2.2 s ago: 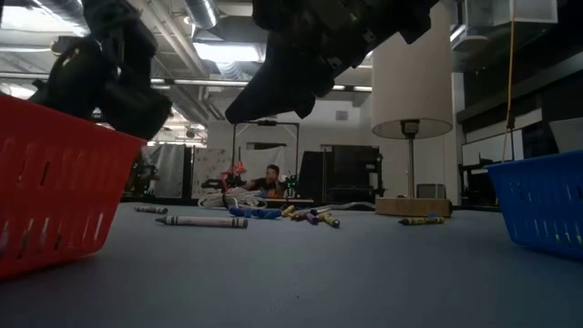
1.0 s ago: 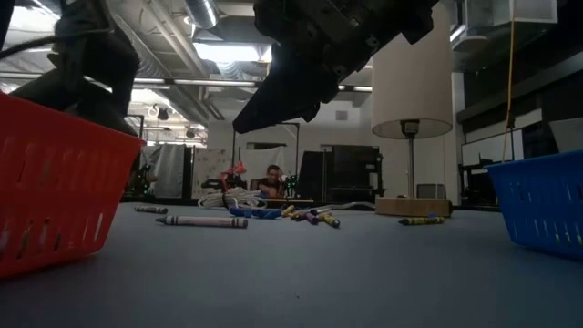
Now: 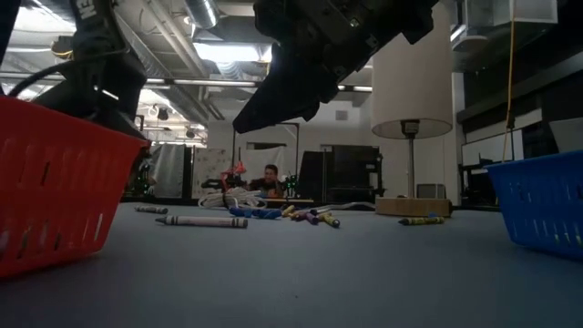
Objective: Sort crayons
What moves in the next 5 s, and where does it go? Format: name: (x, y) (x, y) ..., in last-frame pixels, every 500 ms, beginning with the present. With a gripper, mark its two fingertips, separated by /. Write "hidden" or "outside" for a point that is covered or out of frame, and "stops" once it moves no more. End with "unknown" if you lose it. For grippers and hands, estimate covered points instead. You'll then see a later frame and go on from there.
robot's left gripper: outside outside outside outside (29, 187)/(29, 187) (40, 181)/(40, 181) (32, 179)/(32, 179) (53, 154)/(53, 154) (37, 174)/(37, 174) (34, 189)/(34, 189) (31, 196)/(31, 196)

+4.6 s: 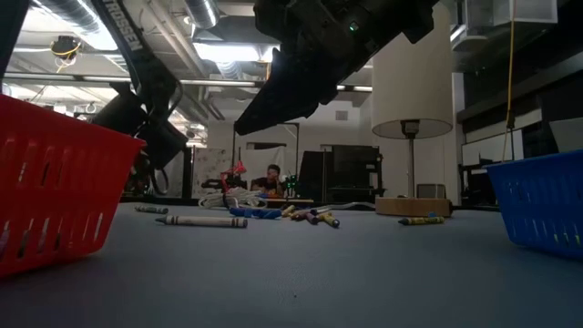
robot's left gripper: (33, 189)/(33, 189) (31, 197)/(31, 197) (31, 201)/(31, 201) (62, 203)/(62, 203) (60, 179)/(60, 179) (53, 176)/(56, 175) (96, 160)/(102, 158) (108, 162)/(117, 162) (84, 203)/(93, 205) (84, 216)/(88, 217) (98, 206)/(99, 207)
robot's right gripper: (238, 124)/(238, 124) (238, 124)/(238, 124) (238, 124)/(238, 124) (238, 124)/(238, 124) (239, 125)/(239, 125) (244, 131)/(245, 131) (287, 113)/(287, 113) (324, 113)/(324, 113) stops

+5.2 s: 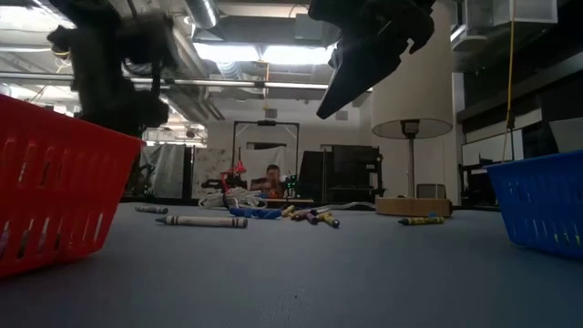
gray crayon with pale wrapper: (201, 221) (201, 221) (201, 221) (201, 221) (201, 221) (201, 221) (200, 221) (199, 221) (207, 218) (244, 184) (282, 142)
robot's left gripper: (121, 185)/(122, 185) (151, 74)/(151, 73) outside outside outside (79, 113)/(61, 86) (215, 149)/(212, 140) (201, 230)/(196, 231) (206, 227)/(206, 227) (249, 189)/(249, 189) (289, 142)/(289, 141)
robot's right gripper: (320, 111)/(320, 111) (316, 107)/(316, 107) (309, 102)/(309, 102) (310, 102)/(309, 102) (310, 102)/(310, 102) (317, 107)/(317, 107) (340, 84)/(340, 85) (339, 88)/(339, 88) (336, 86)/(336, 87) (315, 68)/(315, 70) (315, 58)/(309, 70)

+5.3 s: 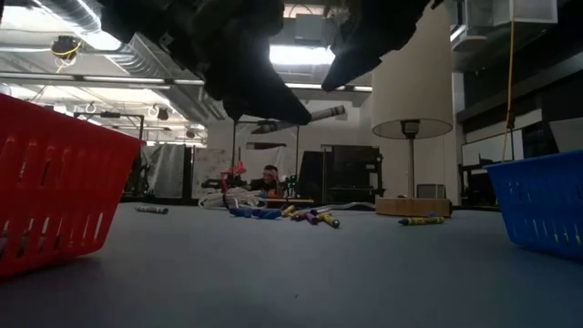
gray crayon with pale wrapper: (300, 120) (314, 95) (322, 87) (322, 87) (354, 92) hidden hidden hidden hidden hidden hidden
robot's left gripper: (305, 122)/(305, 121) (324, 94)/(324, 94) (331, 83)/(331, 82) (330, 84)/(331, 83) (328, 88)/(333, 77) (325, 93)/(330, 83) (324, 94)/(329, 84) (325, 105)/(331, 97) (285, 130)/(289, 126) (167, 173)/(159, 172) (158, 197)/(147, 195)
robot's right gripper: (333, 73)/(325, 83) (340, 79)/(332, 89) (340, 80)/(333, 89) (337, 84)/(336, 86) (396, 83)/(394, 85) outside outside outside outside outside outside

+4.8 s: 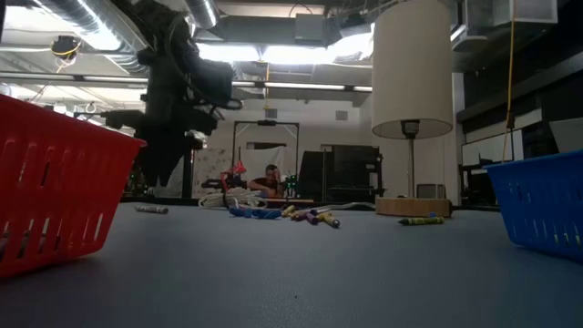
dark crayon with gray wrapper: (151, 210) (151, 210) (150, 210) (149, 210) (187, 194) (269, 127) (359, 48) (377, 32) (377, 32) (396, 47) hidden
robot's left gripper: (162, 185)/(152, 184) (152, 207)/(140, 206) (148, 213)/(138, 213) (142, 213)/(141, 213) (173, 200)/(173, 200) (306, 127)/(306, 127) (378, 34)/(378, 34) (380, 29)/(380, 29) (380, 28)/(380, 28) (378, 35)/(376, 34) (370, 49)/(366, 46)
robot's right gripper: outside outside/(567, 43) outside/(566, 39) outside/(561, 37) (562, 8)/(522, 24) (474, 7)/(459, 11) (424, 5)/(419, 5) outside outside (388, 9)/(387, 10) outside

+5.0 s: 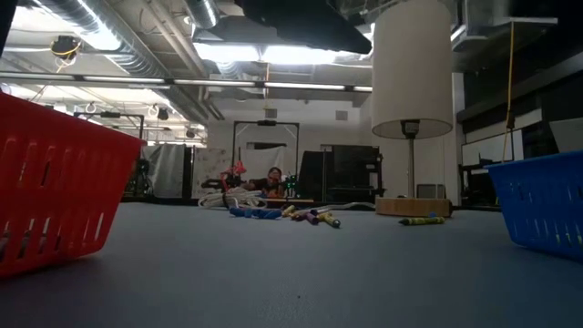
robot's left gripper: (370, 49)/(366, 46) (368, 54)/(364, 52) (353, 119)/(360, 113) (340, 187)/(350, 186) (329, 203)/(340, 202) (328, 220)/(336, 219) (319, 230)/(327, 229) (322, 228)/(324, 228) (355, 205)/(355, 205) (466, 70)/(467, 69) outside
robot's right gripper: outside outside outside outside (539, 4)/(515, 6) (515, 42)/(500, 43) (513, 73)/(498, 75) (466, 92)/(458, 91) (458, 133)/(445, 133) (442, 144)/(435, 142) (441, 142)/(433, 143)

